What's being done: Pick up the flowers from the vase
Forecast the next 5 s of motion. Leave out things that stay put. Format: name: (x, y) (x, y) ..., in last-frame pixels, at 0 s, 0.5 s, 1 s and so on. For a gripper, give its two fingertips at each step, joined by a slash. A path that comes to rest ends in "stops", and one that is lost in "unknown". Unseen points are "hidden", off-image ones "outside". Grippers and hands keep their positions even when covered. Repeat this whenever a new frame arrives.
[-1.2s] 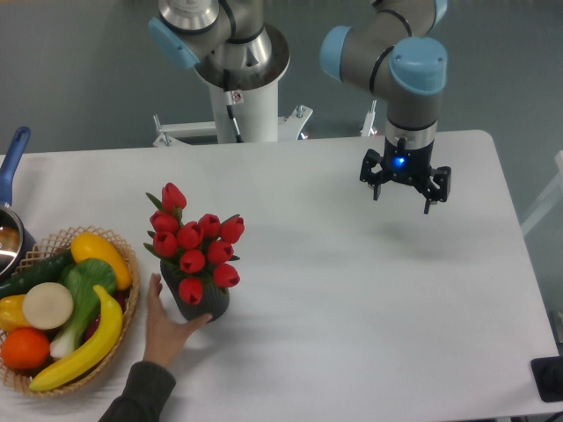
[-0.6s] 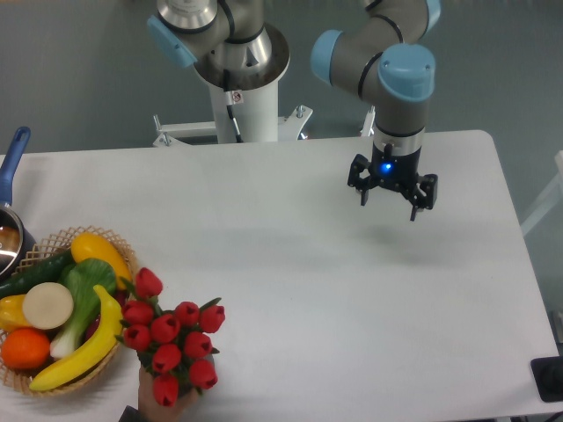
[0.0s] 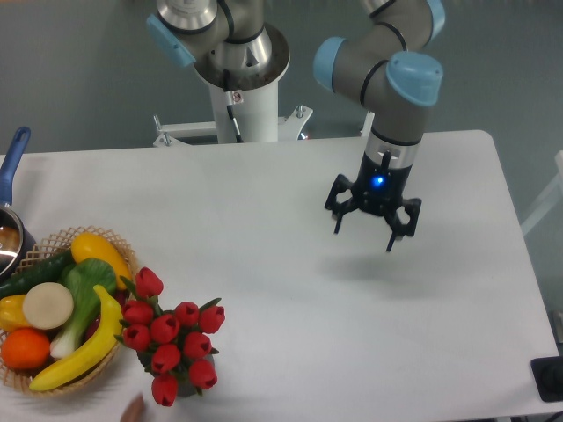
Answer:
red tulip bouquet: (171, 338) (171, 338) (171, 338) (171, 338) (166, 336) (163, 332) (168, 326) (195, 305) (230, 282) (336, 266) (435, 262)
gripper: (388, 243)/(340, 228) (324, 303)/(275, 276) (237, 325)/(194, 284) (217, 347)/(176, 302) (178, 337)/(174, 333) (177, 332)/(177, 332) (182, 327)/(182, 327) (191, 313)/(191, 313) (221, 291)/(221, 291) (333, 267)/(333, 267) (453, 262)/(453, 262)

